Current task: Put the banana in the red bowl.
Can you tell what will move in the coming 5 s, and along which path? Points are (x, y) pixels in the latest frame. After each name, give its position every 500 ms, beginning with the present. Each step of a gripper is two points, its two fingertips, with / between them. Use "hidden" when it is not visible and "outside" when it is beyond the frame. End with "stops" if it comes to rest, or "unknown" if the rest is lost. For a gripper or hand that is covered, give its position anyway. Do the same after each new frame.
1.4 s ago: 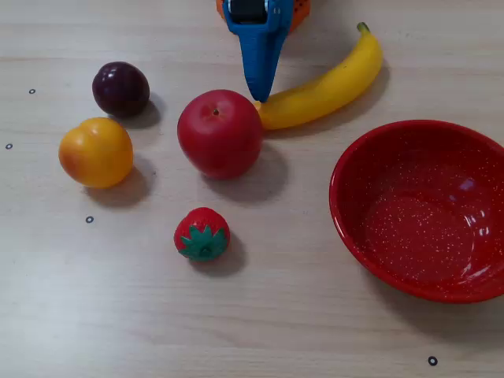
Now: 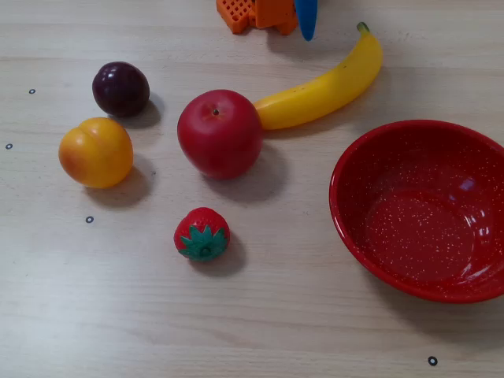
yellow banana: (326, 94) (326, 94) (328, 95) (327, 94) (324, 90) (321, 92) (300, 81) (329, 47) (388, 50) (420, 130) (430, 186)
blue gripper: (306, 38)/(310, 40) (305, 16)/(334, 41) (310, 25)/(351, 63) (314, 47)/(356, 90) (315, 65)/(357, 111) (318, 77)/(351, 117) (306, 68)/(327, 103) (346, 30)/(372, 67) (407, 30)/(446, 69) (435, 107)/(478, 148) (436, 159)/(492, 204)

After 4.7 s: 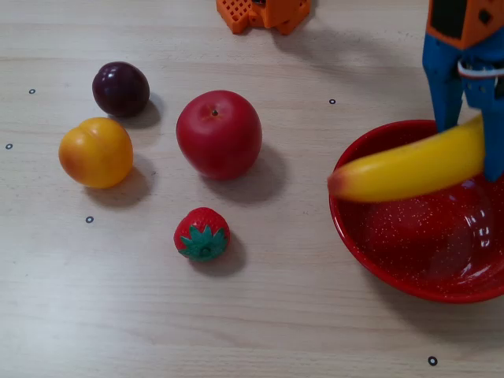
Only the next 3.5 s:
yellow banana: (432, 161) (428, 202) (427, 205) (427, 217) stops
blue gripper: (446, 138)/(491, 180) (428, 172)/(493, 219) (453, 134)/(470, 142) (397, 48)/(401, 49) (293, 30)/(297, 32) (268, 74)/(273, 77) (258, 96)/(263, 98) (258, 100)/(264, 102)

